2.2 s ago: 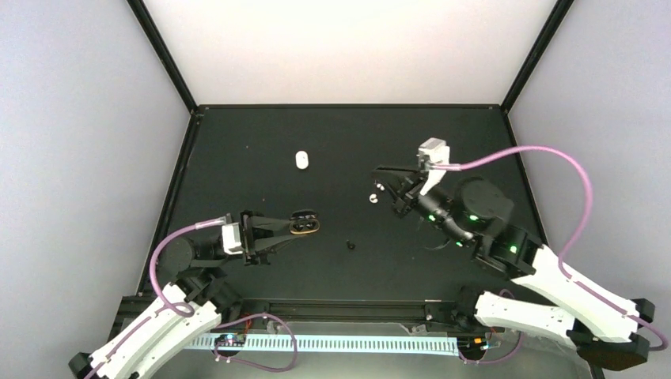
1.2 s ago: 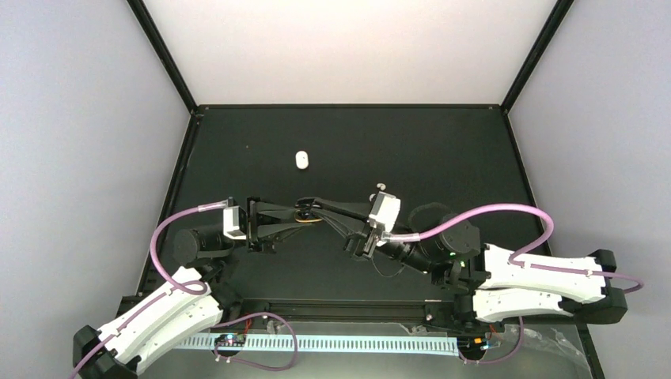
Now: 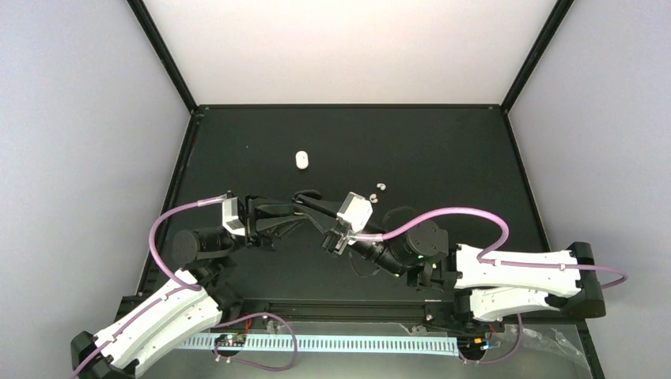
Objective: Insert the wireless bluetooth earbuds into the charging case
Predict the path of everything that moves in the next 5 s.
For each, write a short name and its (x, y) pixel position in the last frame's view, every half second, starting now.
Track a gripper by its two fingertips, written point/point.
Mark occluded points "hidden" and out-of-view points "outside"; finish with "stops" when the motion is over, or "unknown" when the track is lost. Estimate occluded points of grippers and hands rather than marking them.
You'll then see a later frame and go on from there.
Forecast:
right gripper: (291, 204)/(296, 197) (291, 204)/(295, 197) (290, 204)/(294, 197) (291, 205)/(295, 197) (293, 206)/(297, 198) (294, 207)/(299, 199) (294, 209)/(302, 198) (295, 210)/(306, 194) (301, 209)/(314, 188) (309, 209)/(337, 174) (307, 207)/(343, 175)

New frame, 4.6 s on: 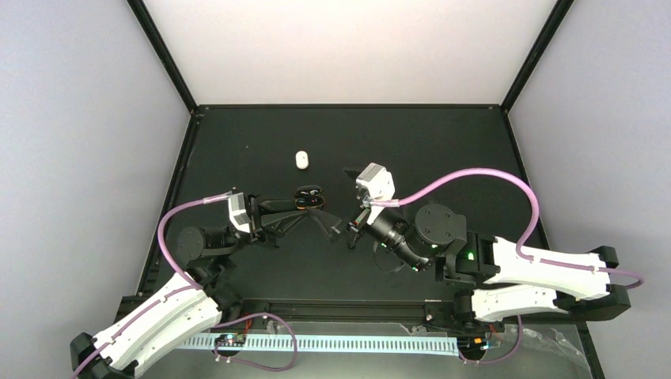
black charging case: (309, 198) (309, 199) (306, 200) (306, 200) (305, 201) (305, 202) (305, 208) (307, 212) stops
black earbud: (303, 202) (302, 203) (300, 204) (300, 204) (299, 205) (299, 206) (300, 212) (301, 216) stops
left gripper: (305, 201)/(307, 211) (304, 202)/(306, 213) (303, 203)/(305, 214) (303, 204)/(304, 215) (302, 204)/(304, 215) (302, 205)/(304, 216) (303, 210)/(305, 220) (304, 215)/(306, 225) stops

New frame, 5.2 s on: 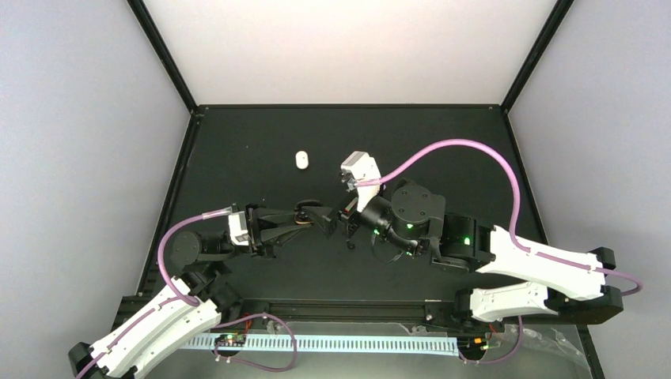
black charging case: (308, 213) (307, 213) (305, 213) (303, 214) (298, 219) (293, 226) stops
black earbud: (302, 217) (301, 217) (299, 217) (298, 218) (293, 224) (288, 230) stops
left gripper: (305, 215)/(307, 226) (304, 215)/(306, 226) (302, 215)/(304, 226) (301, 216)/(303, 226) (296, 222)/(299, 233) (291, 228)/(294, 239) stops
right gripper: (302, 207)/(340, 174) (312, 203)/(350, 171) (323, 199)/(361, 168) (333, 195)/(371, 165) (339, 224)/(358, 202) (344, 254)/(345, 239) (345, 256)/(343, 241) (348, 248)/(346, 232) (349, 244)/(347, 228) (348, 242)/(347, 226) (346, 239)/(345, 224)

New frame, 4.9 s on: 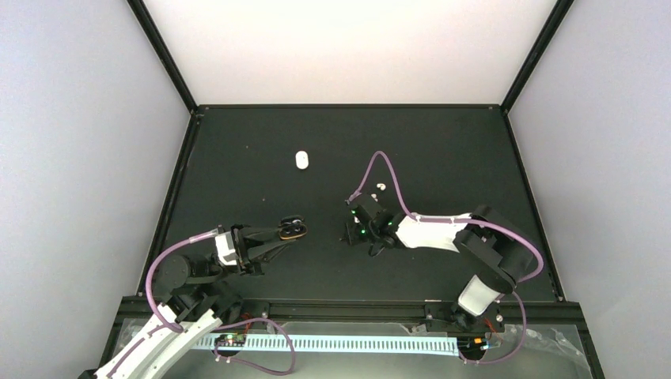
right gripper: (347, 241)/(346, 225) (342, 235)/(341, 219) (337, 221)/(333, 204) (339, 229)/(334, 217) (338, 229)/(334, 216) (337, 233)/(332, 218) (329, 233)/(323, 214) (332, 225)/(325, 207) (333, 227)/(325, 210) stops

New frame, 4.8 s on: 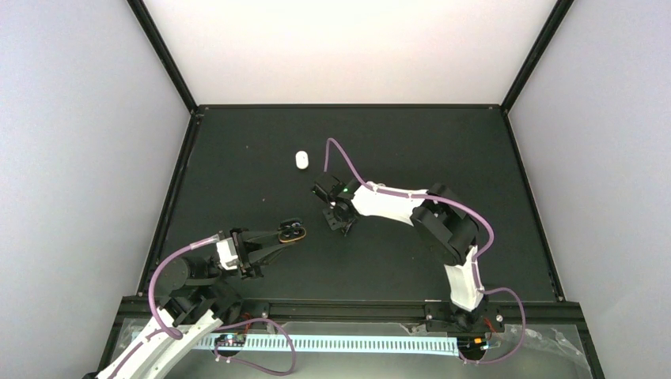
black charging case: (291, 230) (291, 231) (290, 231) (290, 230) (295, 224) (306, 214) (305, 215) (304, 211) (303, 207) stops
black earbud: (286, 235) (285, 235) (284, 235) (285, 234) (290, 229) (301, 218) (300, 219) (299, 216) (298, 211) stops
black earbud: (343, 230) (343, 230) (343, 230) hidden hidden (358, 188) (328, 195) (318, 196) (312, 197) stops
left gripper: (289, 232)/(292, 243) (288, 233)/(292, 244) (287, 233)/(291, 245) (288, 232)/(291, 243) (293, 226)/(296, 237) (303, 216)/(307, 227) (302, 217)/(305, 228) (301, 213)/(304, 224) (300, 210)/(304, 220) stops
right gripper: (334, 230)/(326, 215) (334, 231)/(326, 216) (334, 232)/(326, 217) (348, 218)/(342, 204) (365, 196)/(364, 186) (358, 191)/(358, 184) (327, 198)/(329, 190) (317, 200)/(319, 192) (311, 200)/(313, 192) (308, 199)/(309, 191) (307, 198)/(307, 191)

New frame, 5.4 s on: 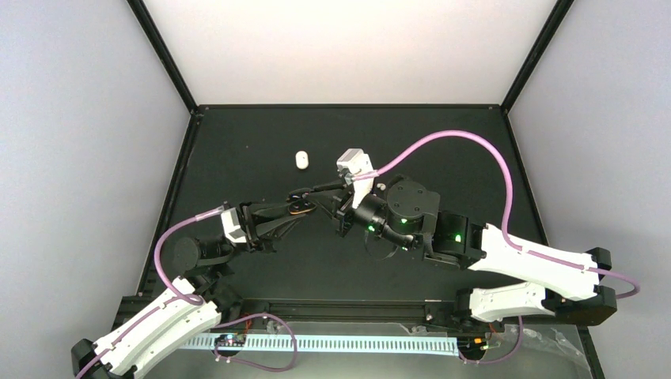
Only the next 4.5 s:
right gripper: (306, 198)/(306, 191) (304, 200)/(308, 190) (303, 202)/(310, 190) (301, 204)/(311, 190) (318, 195)/(335, 178) (333, 188)/(357, 169) (323, 195)/(346, 176) (317, 199)/(340, 180) stops

